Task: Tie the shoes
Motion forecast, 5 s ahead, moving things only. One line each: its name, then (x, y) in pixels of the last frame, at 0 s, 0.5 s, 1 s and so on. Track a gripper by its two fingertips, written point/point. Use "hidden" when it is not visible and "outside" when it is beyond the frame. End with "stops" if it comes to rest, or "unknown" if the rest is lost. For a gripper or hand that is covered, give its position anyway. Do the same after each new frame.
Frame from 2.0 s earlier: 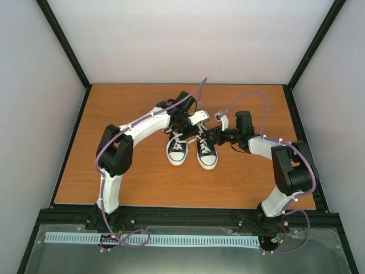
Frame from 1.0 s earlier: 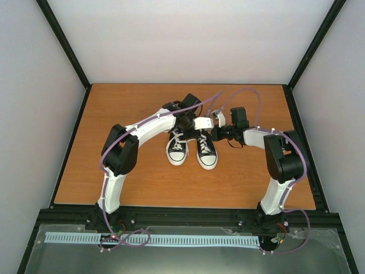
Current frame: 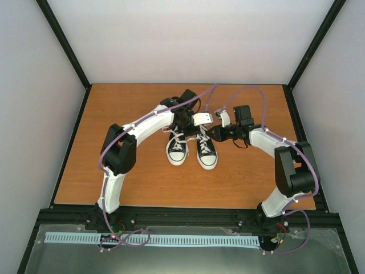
robot's left gripper: (198, 130)/(198, 133) (194, 127)/(197, 133) (196, 128)/(199, 133) (198, 126)/(202, 134) (193, 125)/(196, 136) (198, 129)/(200, 137) (199, 136)/(199, 136) (198, 138)/(198, 138) (199, 136)/(200, 136) (199, 137)/(199, 138) (198, 138)/(198, 139)
robot's right gripper: (206, 134)/(209, 133) (201, 139)/(207, 136) (202, 139)/(204, 138) (203, 137)/(204, 137) (202, 134)/(203, 133) (202, 132)/(203, 131) (207, 131)/(208, 131) (207, 131)/(212, 129) (199, 148)/(203, 140) (201, 142)/(203, 137) (202, 138)/(204, 133)

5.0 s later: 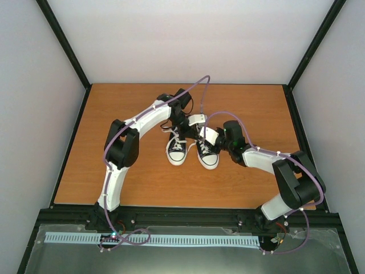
robot's left gripper: (198, 138)/(198, 139) (197, 138)/(197, 139) (196, 137)/(196, 138) (194, 134)/(195, 140) (190, 136)/(191, 144) (188, 137)/(190, 144) (190, 136)/(193, 144) (189, 135)/(191, 141) (191, 149)/(194, 155) (190, 151)/(193, 157) (186, 145)/(190, 152)
robot's right gripper: (202, 138)/(204, 133) (201, 137)/(203, 133) (201, 136)/(201, 136) (203, 137)/(203, 136) (200, 137)/(201, 137) (198, 142)/(199, 142) (197, 131)/(198, 131) (201, 127)/(206, 126) (204, 141)/(211, 140) (204, 141)/(207, 140) (211, 139)/(211, 139)

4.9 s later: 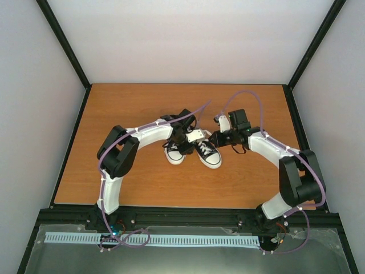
black sneaker with white toe cap: (204, 147) (204, 147) (205, 145) (205, 144) (206, 146) (208, 146) stops
robot's left gripper: (187, 146)/(191, 153) (187, 147)/(191, 153) (193, 145)/(193, 146) (192, 143)/(192, 143) (183, 141)/(183, 141) (164, 141)/(164, 142) (159, 140)/(159, 140) (166, 133)/(166, 133) (177, 136)/(177, 136) stops
robot's right gripper: (210, 139)/(210, 139) (219, 142)/(220, 142) (216, 156)/(216, 156) (213, 150)/(214, 150) (222, 144)/(223, 144) (238, 142)/(238, 142) (241, 145)/(241, 146) (236, 144)/(242, 148) (220, 140)/(227, 140) (212, 146)/(218, 147) (221, 144)/(222, 144)

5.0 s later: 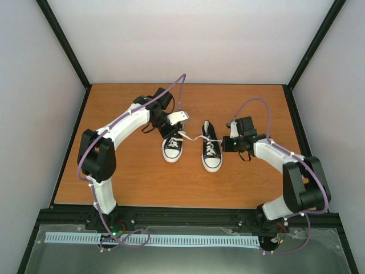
white shoelace: (205, 142) (208, 142) (206, 142) (208, 144) (211, 149) (212, 149) (211, 148) (211, 147) (210, 147) stops
robot's left gripper: (177, 136)/(177, 137) (183, 134)/(183, 134) (188, 132)/(188, 132) (189, 131)/(189, 131) (194, 151)/(194, 151) (194, 148)/(194, 156) (199, 132)/(200, 136) (204, 135)/(204, 136) (208, 132)/(209, 132) (210, 132)/(210, 132) (209, 129)/(211, 132)
robot's right gripper: (222, 144)/(223, 144) (225, 148)/(234, 148) (200, 142)/(207, 136) (203, 136)/(204, 135) (207, 133)/(207, 132) (206, 133)/(207, 133) (206, 134)/(206, 133) (206, 133)/(209, 132) (206, 143)/(213, 139) (202, 138)/(207, 136) (206, 137)/(207, 137)

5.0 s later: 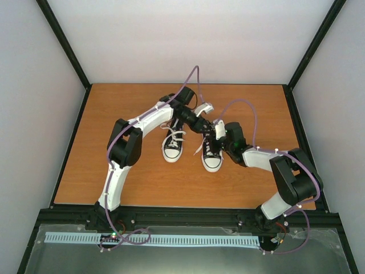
white shoelace: (208, 146) (207, 144) (207, 144) (207, 145) (207, 145) (209, 146) (210, 145) (212, 143) (214, 140) (211, 140) (208, 139)
robot's left gripper: (209, 129)/(211, 132) (203, 129)/(202, 135) (207, 132)/(207, 135) (209, 132)/(210, 134) (209, 136)/(209, 136) (206, 138)/(206, 138) (209, 134)/(209, 134) (212, 132)/(212, 132) stops
robot's right gripper: (206, 137)/(207, 137) (205, 138)/(205, 138) (205, 138)/(205, 138) (205, 139)/(205, 138) (204, 141)/(209, 137) (219, 144)/(229, 143) (219, 151)/(224, 152) (222, 151)/(223, 152) (226, 112)/(227, 112) (205, 106)/(207, 108) (212, 109)/(218, 110)

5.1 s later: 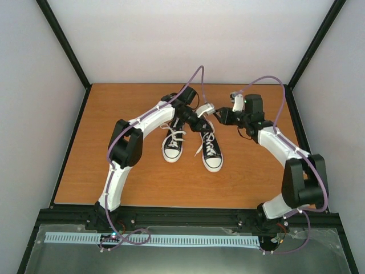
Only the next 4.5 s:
white shoelace: (208, 139) (207, 141) (207, 141) (207, 142) (206, 139) (206, 138) (206, 138) (207, 140) (210, 142) (213, 144)
robot's left gripper: (211, 131)/(211, 131) (211, 130)/(211, 130) (211, 130)/(212, 130) (211, 128)/(212, 130) (203, 114)/(207, 122) (196, 117)/(200, 125) (202, 117)/(202, 117) (196, 134)/(196, 134) (216, 153)/(216, 153) (224, 161)/(224, 162)
robot's right gripper: (214, 112)/(220, 112) (211, 133)/(217, 131) (205, 132)/(211, 130) (208, 132)/(209, 132) (208, 133)/(209, 133) stops

